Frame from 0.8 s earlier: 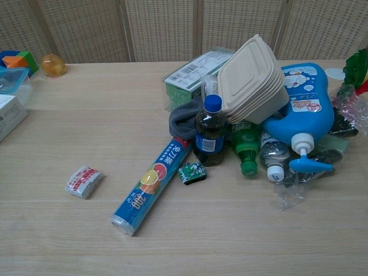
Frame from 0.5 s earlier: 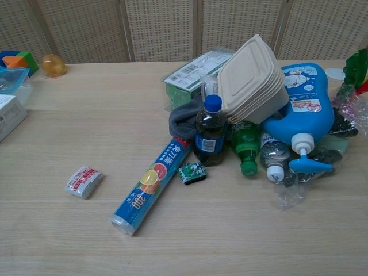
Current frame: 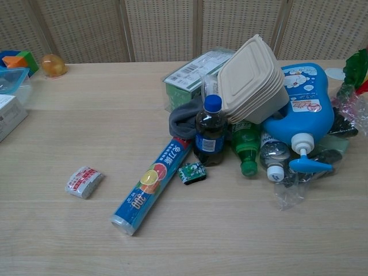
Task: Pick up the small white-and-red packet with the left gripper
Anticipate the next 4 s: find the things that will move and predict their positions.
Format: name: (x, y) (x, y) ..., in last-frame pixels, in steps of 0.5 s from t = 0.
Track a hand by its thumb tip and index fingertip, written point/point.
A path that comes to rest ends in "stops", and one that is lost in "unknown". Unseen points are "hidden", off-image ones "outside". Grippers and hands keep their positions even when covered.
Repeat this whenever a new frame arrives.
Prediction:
small white-and-red packet: (84, 182) (84, 182) (84, 182) (84, 182) (82, 183) (78, 182) (64, 150) (44, 65) (60, 3)
five-fingered robot hand: outside outside (58, 181)/(93, 149) (68, 193)/(96, 164) (74, 197)/(97, 173) (75, 194)/(93, 174) (64, 162)/(79, 142) (45, 75)/(58, 55) (63, 13)/(74, 0)

